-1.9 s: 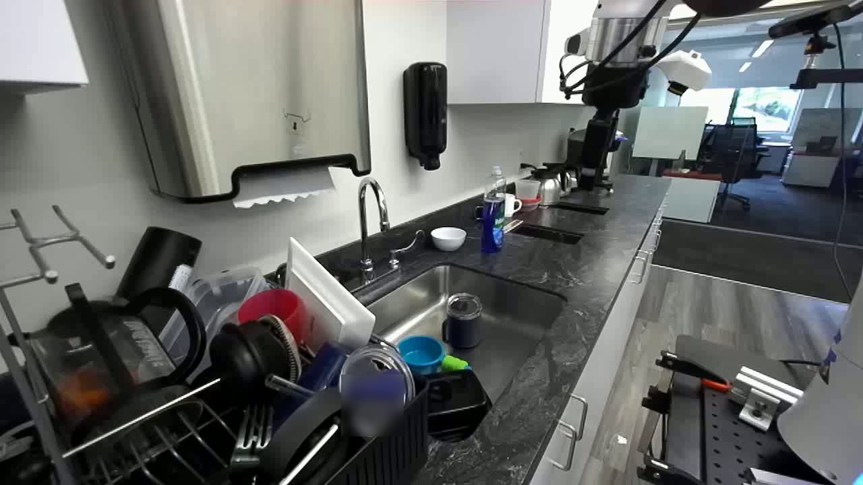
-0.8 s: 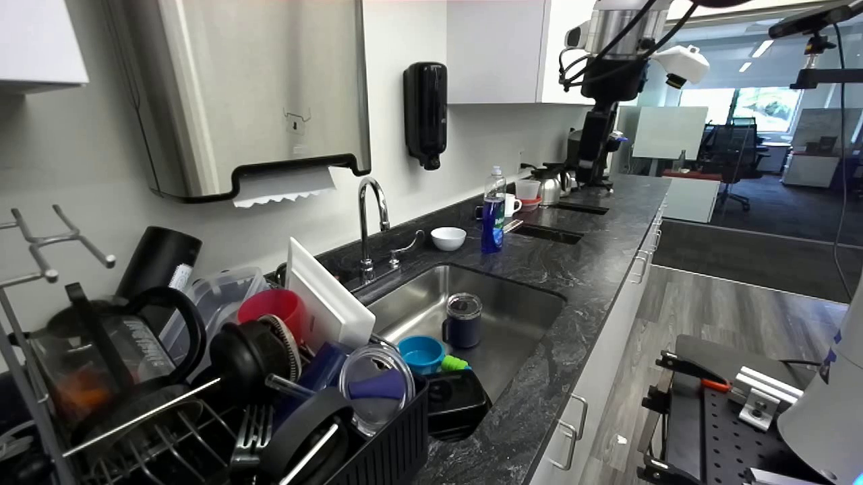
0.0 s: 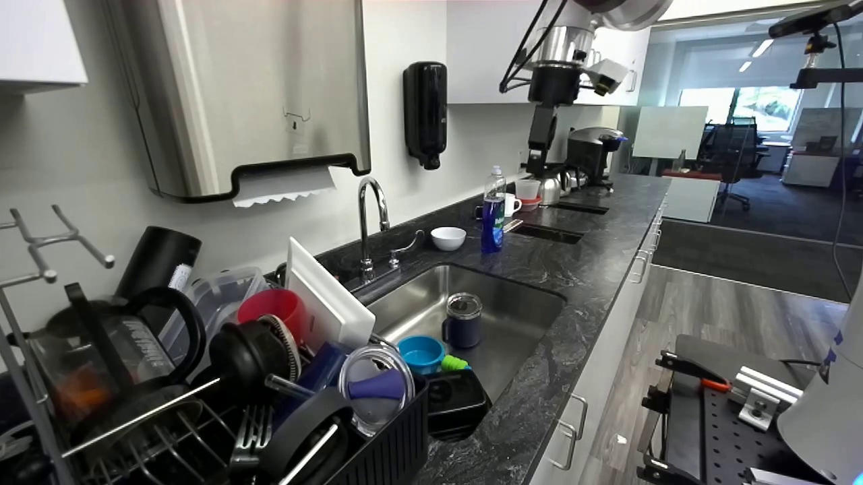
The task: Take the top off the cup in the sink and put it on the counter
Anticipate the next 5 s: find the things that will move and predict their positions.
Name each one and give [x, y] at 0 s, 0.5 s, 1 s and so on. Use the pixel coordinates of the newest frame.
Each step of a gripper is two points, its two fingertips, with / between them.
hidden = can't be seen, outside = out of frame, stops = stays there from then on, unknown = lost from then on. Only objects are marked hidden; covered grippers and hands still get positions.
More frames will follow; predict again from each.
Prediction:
gripper: [537, 169]/[534, 173] [507, 198]/[499, 201] [500, 219]/[491, 223] [497, 223]/[488, 227] [488, 224]/[479, 228] [476, 231]/[465, 234] [472, 251]/[460, 254] [478, 274]/[465, 278] [471, 284]/[453, 289] [469, 287]/[450, 292] [484, 291]/[469, 296]

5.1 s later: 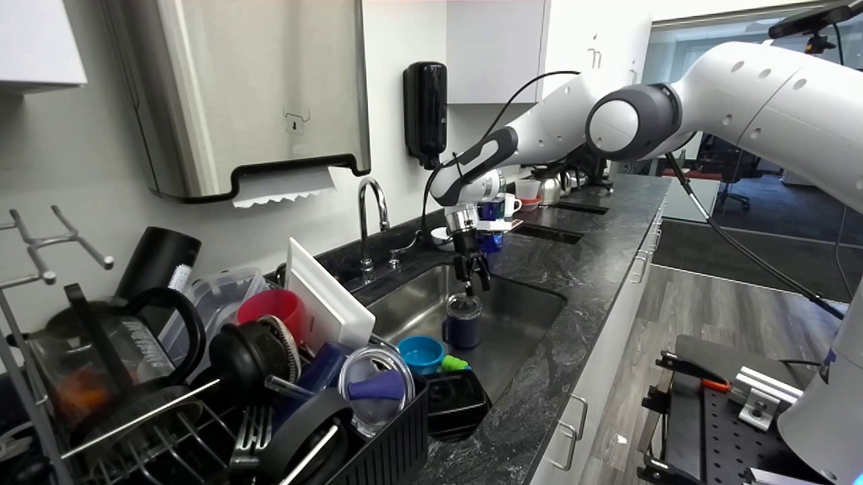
clear round plastic lid: [464, 306] [464, 306] [464, 306] [464, 306] [464, 306] [464, 306] [463, 305] [462, 304] [461, 304] [467, 300] [476, 293]
gripper: [487, 291]/[473, 296] [491, 288]/[481, 293] [489, 286]/[479, 291] [485, 287]/[477, 292] [476, 300]/[472, 308] [469, 295]/[466, 303] [467, 296]/[465, 301] [465, 298]/[465, 299] [465, 297]/[464, 298] [465, 293]/[464, 293] [473, 292]/[473, 293]

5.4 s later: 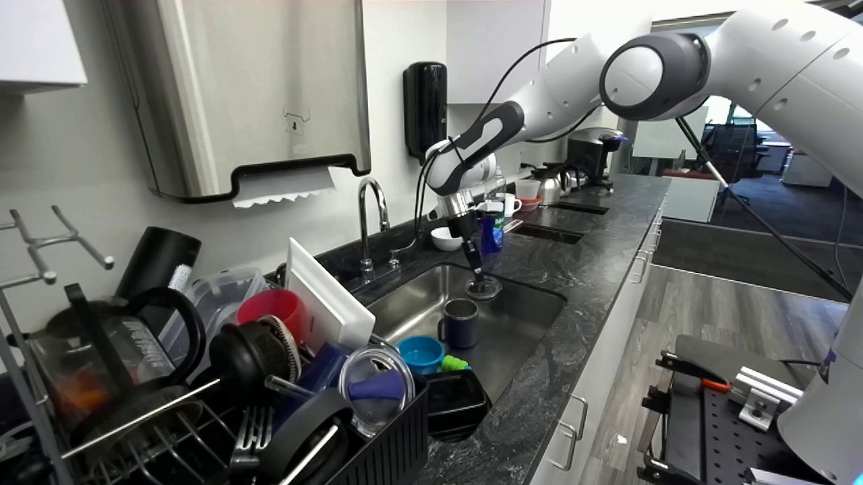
clear round plastic lid: [483, 287] [489, 289] [494, 291] [504, 301] [512, 315] [521, 323] [532, 330] [542, 338] [550, 345] [557, 348] [561, 351]
gripper: [481, 280]/[481, 281] [493, 277]/[494, 277] [496, 281]/[496, 281] [503, 291]/[503, 291] [514, 310]/[514, 311] [520, 310]/[520, 311] [532, 318]/[532, 320] [540, 323]/[540, 324] [547, 330]/[548, 332] [554, 333]/[554, 335] [557, 336]/[559, 340]

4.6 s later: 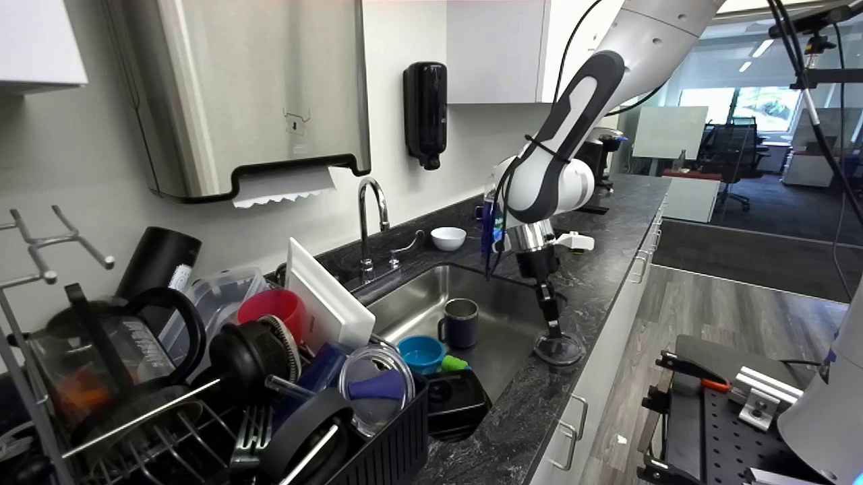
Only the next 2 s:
gripper: [555, 334]/[556, 336] [556, 335]/[559, 341] [543, 322]/[547, 337] [521, 297]/[520, 314] [499, 283]/[493, 299]

